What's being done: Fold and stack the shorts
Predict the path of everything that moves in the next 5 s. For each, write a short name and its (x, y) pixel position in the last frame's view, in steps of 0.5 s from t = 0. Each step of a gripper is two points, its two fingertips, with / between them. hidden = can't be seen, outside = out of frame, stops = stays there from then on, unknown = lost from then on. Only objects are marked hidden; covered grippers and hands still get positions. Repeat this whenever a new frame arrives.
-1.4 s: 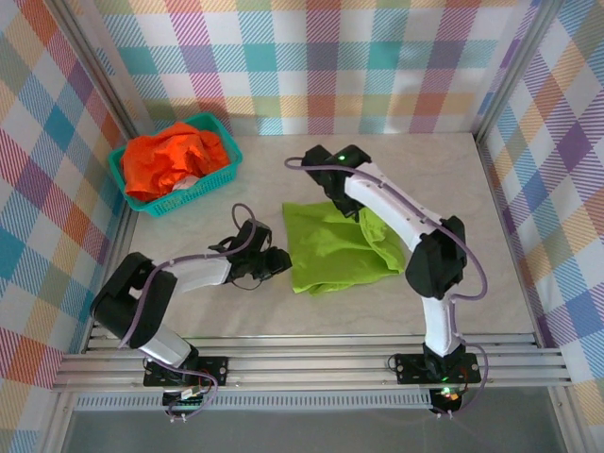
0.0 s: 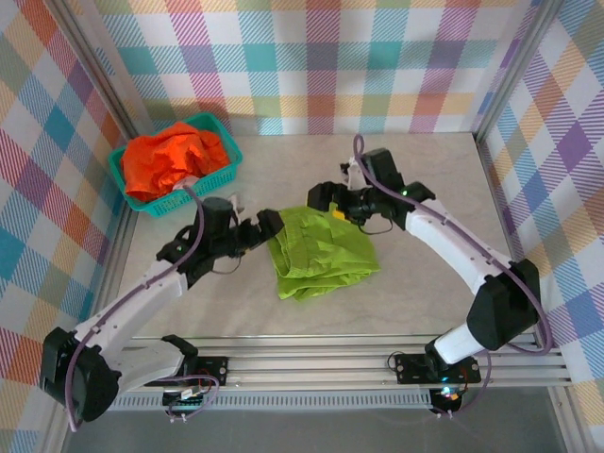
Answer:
green shorts: (320, 250) (318, 248) (317, 246) (315, 246) (320, 246) (365, 240) (407, 241) (440, 243) stops
orange shorts: (172, 160) (172, 160) (172, 160) (172, 160) (172, 160) (172, 160) (172, 160) (172, 160) (172, 160) (172, 157) (174, 145)
robot's left gripper: (258, 238)/(282, 222) (293, 232)/(312, 213) (281, 228)/(301, 212) (265, 239)/(288, 226) (257, 243)/(281, 231) (250, 242)/(275, 231) (242, 244)/(268, 232) (198, 206)/(228, 189) (149, 163)/(176, 145) (180, 159)/(189, 152) (170, 106)/(171, 106)
robot's right gripper: (307, 204)/(332, 214) (316, 238)/(337, 254) (326, 242)/(349, 255) (347, 225)/(368, 230) (349, 238)/(350, 239) (415, 231)/(416, 231) (474, 227)/(479, 226) (438, 197)/(477, 198) (390, 216)/(419, 223) (389, 217)/(418, 224) (388, 222)/(416, 229)

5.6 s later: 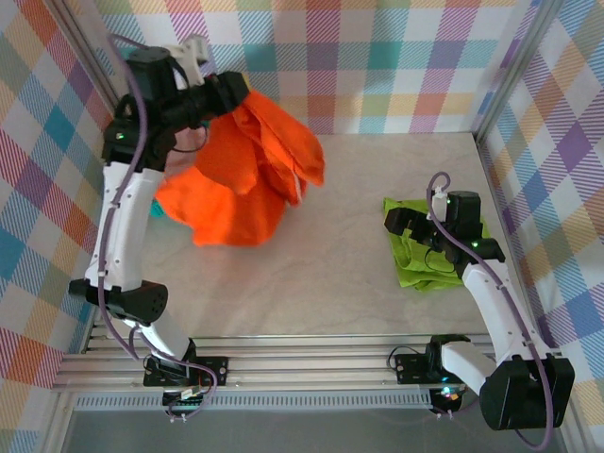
orange shorts: (243, 172) (287, 228) (287, 228) (287, 228) (290, 223) (294, 202) (296, 186) (301, 198) (305, 210) (308, 217) (308, 217)
robot's left gripper: (240, 86)/(248, 82) (231, 171)/(258, 163) (262, 231)/(281, 230) (277, 241)/(284, 242) (267, 218)/(267, 218) (208, 149)/(208, 149) (148, 82)/(148, 82) (207, 71)/(208, 71) (244, 122)/(270, 114) (204, 189)/(232, 178) (223, 255)/(242, 247)
robot's right gripper: (389, 217)/(416, 226) (369, 230)/(395, 236) (359, 239)/(373, 258) (356, 235)/(362, 251) (359, 221)/(359, 222) (384, 168)/(384, 168) (402, 149)/(402, 149) (396, 155)/(396, 155) (378, 140)/(395, 156) (338, 206)/(359, 219) (332, 241)/(354, 254)

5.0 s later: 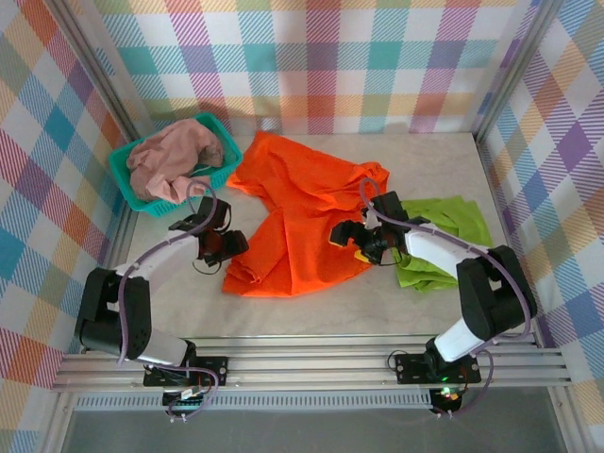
orange shorts: (308, 217) (308, 217) (301, 218) (289, 221) (291, 226) (291, 225) (295, 221) stops
robot's left gripper: (223, 255)/(241, 248) (237, 252)/(243, 249) (237, 241)/(237, 241) (198, 192)/(211, 185) (218, 220)/(246, 204) (245, 288)/(275, 278) (233, 291)/(263, 279) (227, 273)/(257, 260) (204, 293)/(231, 274) (199, 313)/(220, 296) (207, 310)/(218, 300)
robot's right gripper: (332, 241)/(354, 254) (332, 241)/(355, 253) (334, 243)/(356, 256) (340, 263)/(363, 276) (334, 196)/(360, 207) (339, 170)/(361, 184) (356, 161)/(376, 178) (351, 165)/(373, 181) (369, 233)/(386, 243) (369, 233)/(375, 236) (370, 234)/(372, 235)

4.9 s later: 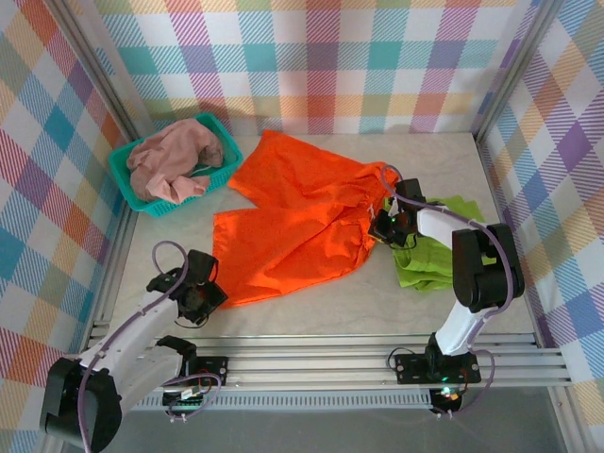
orange shorts: (297, 219) (297, 218) (296, 220) (284, 239) (277, 252) (280, 250) (283, 242) (287, 233) stops
robot's left gripper: (206, 311)/(219, 299) (207, 288)/(207, 288) (177, 248)/(177, 248) (143, 219)/(143, 219) (162, 238)/(162, 238) (167, 240)/(167, 240) (184, 252)/(184, 252) (192, 254)/(192, 254) stops
robot's right gripper: (370, 234)/(372, 235) (372, 234)/(373, 234) (381, 262)/(382, 263) (362, 296)/(363, 296) (351, 269)/(373, 276) (338, 234)/(357, 246) (344, 192)/(362, 203) (349, 226)/(367, 237) (354, 277)/(369, 290) (350, 280)/(362, 291) (353, 284)/(356, 287)

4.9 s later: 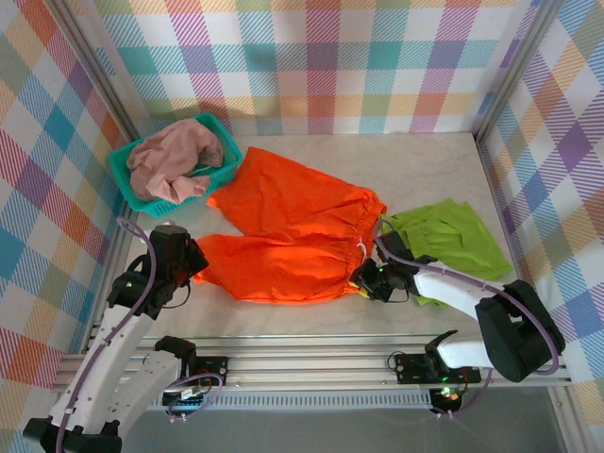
orange shorts: (287, 233) (278, 222) (258, 224) (264, 234) (270, 235) (274, 235) (278, 234) (281, 233) stops
robot's left gripper: (194, 253)/(194, 253) (178, 231)/(178, 231) (137, 198)/(137, 198) (165, 181)/(165, 181) (206, 174)/(206, 173) (211, 158)/(233, 147) (212, 217)/(237, 200) (224, 240)/(248, 223) (219, 260)/(243, 242) (215, 248)/(240, 229) (232, 220)/(258, 204)
robot's right gripper: (351, 283)/(357, 289) (359, 261)/(360, 261) (372, 248)/(373, 248) (371, 250)/(372, 251) (374, 239)/(375, 240) (380, 206)/(392, 228) (312, 231)/(332, 248) (291, 218)/(311, 235) (316, 198)/(332, 217) (307, 196)/(326, 216) (326, 230)/(348, 247)

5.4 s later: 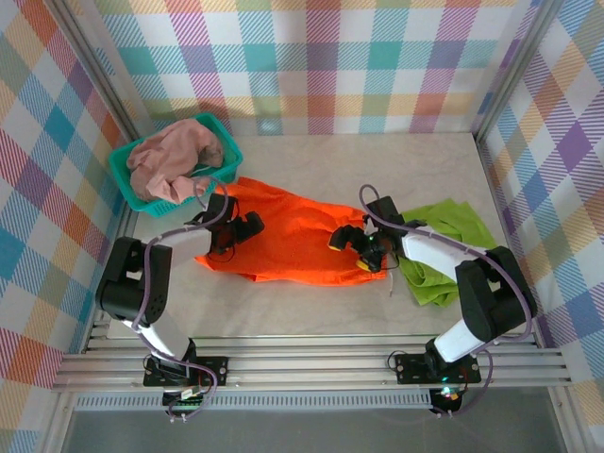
orange shorts: (285, 237) (276, 256) (276, 255) (276, 253) (277, 252) (277, 252) (276, 253) (275, 252) (282, 247) (316, 239) (341, 236)
robot's left gripper: (232, 241)/(257, 226) (213, 268)/(238, 250) (211, 256)/(238, 239) (211, 267)/(238, 251) (209, 267)/(236, 250) (209, 267)/(236, 251) (209, 270)/(236, 253) (209, 270)/(236, 253) (207, 267)/(234, 250) (210, 258)/(237, 241) (224, 262)/(248, 247)
robot's right gripper: (333, 246)/(356, 262) (319, 258)/(343, 269) (334, 218)/(358, 231) (340, 214)/(360, 233) (351, 207)/(372, 223) (360, 243)/(383, 253) (355, 253)/(376, 264) (358, 258)/(364, 260) (368, 240)/(370, 240) (397, 200)/(399, 200) (389, 182)/(391, 182)

